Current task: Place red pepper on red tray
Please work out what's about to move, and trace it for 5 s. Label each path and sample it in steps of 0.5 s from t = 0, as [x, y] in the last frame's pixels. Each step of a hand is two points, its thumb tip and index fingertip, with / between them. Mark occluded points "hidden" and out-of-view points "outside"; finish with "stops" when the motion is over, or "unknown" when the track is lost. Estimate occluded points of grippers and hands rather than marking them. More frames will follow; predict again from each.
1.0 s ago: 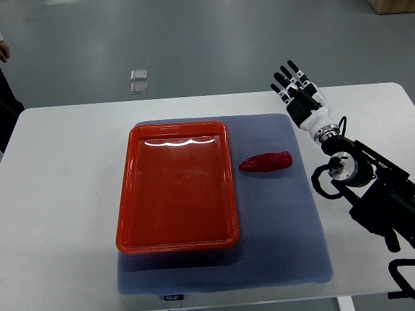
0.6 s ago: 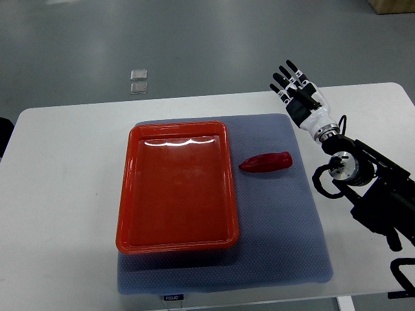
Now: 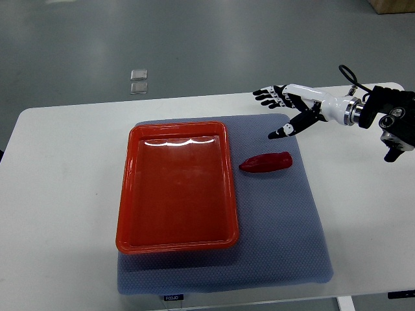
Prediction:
red pepper: [267, 162] [267, 162] [267, 162] [267, 162] [267, 161] [269, 156] [261, 122] [221, 134] [190, 149] [183, 164] [184, 170]
black and white robot hand: [270, 137]/[254, 93] [276, 167]/[243, 132] [272, 178]/[245, 143] [274, 178]/[251, 150] [275, 174]/[259, 152] [275, 166]/[265, 146] [266, 134]/[258, 112] [227, 145]/[217, 124] [197, 160]/[186, 139] [189, 175]/[175, 154] [190, 179]/[172, 159]

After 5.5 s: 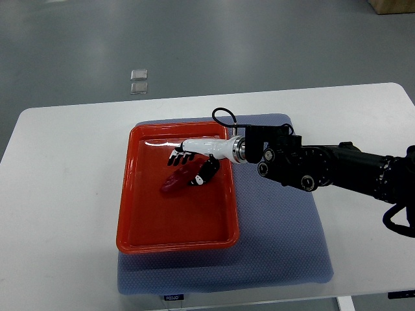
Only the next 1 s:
black and white robot hand: [191, 183]/[169, 164] [230, 138]/[216, 115] [270, 94]/[263, 67]

